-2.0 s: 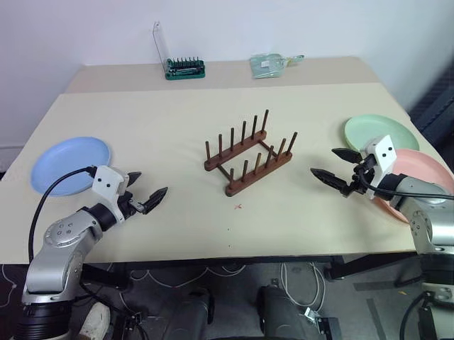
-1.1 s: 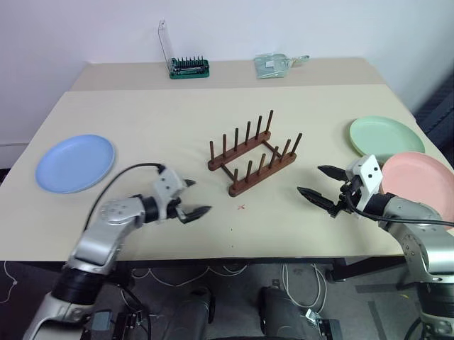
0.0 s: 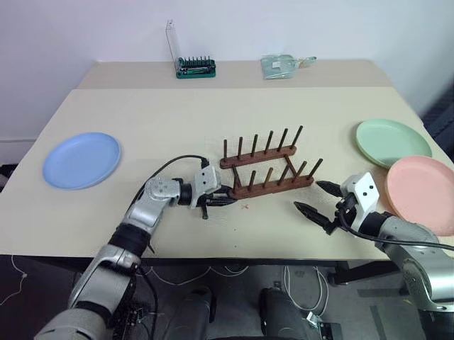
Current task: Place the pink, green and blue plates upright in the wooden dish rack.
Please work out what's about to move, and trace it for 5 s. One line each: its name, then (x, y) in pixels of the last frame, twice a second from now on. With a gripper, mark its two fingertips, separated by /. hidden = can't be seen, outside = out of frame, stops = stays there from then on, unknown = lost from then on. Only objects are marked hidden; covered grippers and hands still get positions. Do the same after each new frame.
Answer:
wooden dish rack: (268, 166) (268, 163) (268, 161) (265, 153) (261, 142) (264, 142) (267, 143) (269, 143) (261, 142) (268, 142) (266, 142)
pink plate: (427, 195) (426, 194) (424, 193) (421, 192) (418, 190) (422, 191) (425, 193) (428, 195) (381, 76) (307, 79) (308, 101)
green plate: (394, 144) (392, 144) (391, 144) (388, 144) (384, 142) (388, 143) (391, 143) (395, 142) (382, 141) (391, 145) (389, 144)
blue plate: (82, 161) (81, 161) (81, 162) (79, 163) (75, 165) (76, 164) (80, 163) (82, 161) (75, 166) (79, 161) (77, 163)
left gripper: (234, 189)/(238, 200) (236, 189)/(240, 198) (238, 188)/(242, 195) (238, 182)/(240, 187) (229, 168)/(232, 172) (235, 177)/(238, 182) (270, 202)/(272, 208) (268, 202)/(270, 208) (275, 201)/(277, 208) (262, 197)/(265, 203) (260, 195)/(263, 202)
right gripper: (316, 182)/(294, 202) (308, 182)/(292, 196) (300, 181)/(290, 190) (294, 175)/(289, 178) (293, 166)/(288, 169) (336, 177)/(323, 185) (393, 201)/(371, 206) (404, 199)/(394, 206) (366, 110)/(356, 114) (308, 79)/(304, 81) (314, 82)/(311, 84)

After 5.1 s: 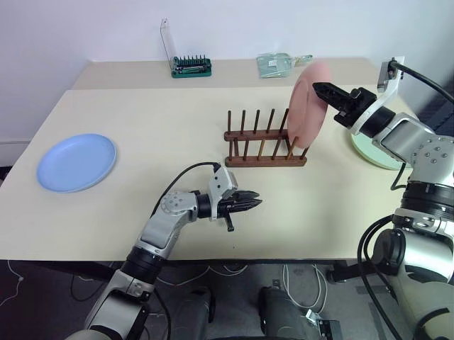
pink plate: (309, 105) (306, 116) (301, 115) (300, 115) (300, 115) (300, 115) (300, 115) (299, 115) (298, 115) (297, 115) (304, 116)
green plate: (388, 144) (387, 143) (389, 130) (395, 118) (385, 82) (332, 87) (279, 92) (268, 103) (266, 108) (264, 114) (269, 116)
blue plate: (77, 163) (76, 164) (72, 167) (72, 168) (72, 168) (72, 168) (72, 167) (71, 167) (69, 168) (66, 168) (72, 164)
left gripper: (260, 195)/(262, 201) (258, 192)/(261, 198) (257, 192)/(260, 198) (258, 192)/(261, 198) (258, 192)/(261, 197) (259, 191)/(261, 196) (259, 190)/(262, 196) (210, 183)/(213, 191) (130, 176)/(134, 185) (50, 168)/(54, 180) (41, 193)/(47, 200)
right gripper: (316, 83)/(312, 84) (413, 67)/(379, 72) (402, 108)/(378, 116) (389, 122)/(379, 127) (373, 100)/(369, 103) (327, 91)/(323, 94) (280, 82)/(276, 84) (263, 85)/(257, 94) (252, 92)/(241, 113) (241, 100)/(225, 132) (234, 103)/(219, 139)

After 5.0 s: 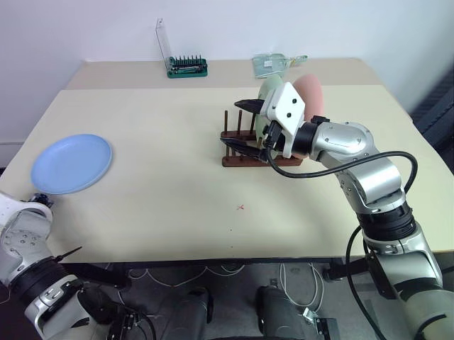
wooden dish rack: (262, 142) (260, 142) (261, 142) (261, 142) (260, 141) (259, 141) (258, 141) (255, 141) (253, 140) (249, 140) (248, 140)
pink plate: (304, 116) (301, 116) (303, 116) (302, 115) (302, 115) (301, 114) (299, 114) (296, 114) (292, 113) (288, 112) (287, 112)
green plate: (269, 116) (267, 116) (269, 116) (268, 115) (269, 115) (268, 115) (267, 115) (264, 114) (260, 114) stops
blue plate: (72, 164) (74, 159) (78, 154) (85, 148) (133, 110) (187, 64) (210, 35) (206, 18) (202, 0) (211, 71) (224, 97)
left gripper: (41, 193)/(47, 200) (49, 179)/(52, 186) (50, 170)/(52, 174) (62, 171)/(65, 174) (103, 131)/(105, 135) (151, 82)/(153, 86) (156, 66)/(161, 68) (121, 86)/(133, 82) (87, 105)/(105, 96) (174, 151)/(191, 162) (190, 168)/(205, 181)
right gripper: (234, 103)/(219, 139) (237, 108)/(222, 142) (238, 110)/(224, 144) (240, 109)/(225, 143) (232, 99)/(222, 135) (221, 85)/(217, 125) (215, 65)/(212, 101) (211, 47)/(203, 68) (206, 29)/(194, 35) (211, 70)/(206, 72) (221, 81)/(217, 83)

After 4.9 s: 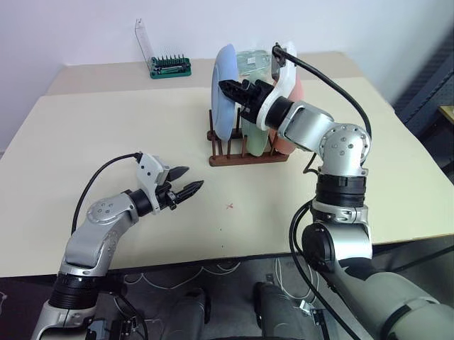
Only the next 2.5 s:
wooden dish rack: (248, 140) (248, 140) (252, 140) (255, 140) stops
pink plate: (287, 112) (288, 112) (292, 112) (296, 113) stops
green plate: (255, 113) (265, 115) (272, 115) (277, 115) (267, 114) (266, 115)
blue plate: (225, 93) (222, 116) (225, 116) (229, 116) stops
left gripper: (189, 168)/(204, 181) (194, 170)/(209, 183) (204, 173)/(218, 187) (223, 177)/(236, 193) (223, 178)/(236, 194) (206, 176)/(219, 190)
right gripper: (222, 81)/(218, 83) (219, 80)/(215, 83) (255, 81)/(246, 85) (297, 142)/(294, 145) (279, 135)/(276, 138) (305, 161)/(302, 164)

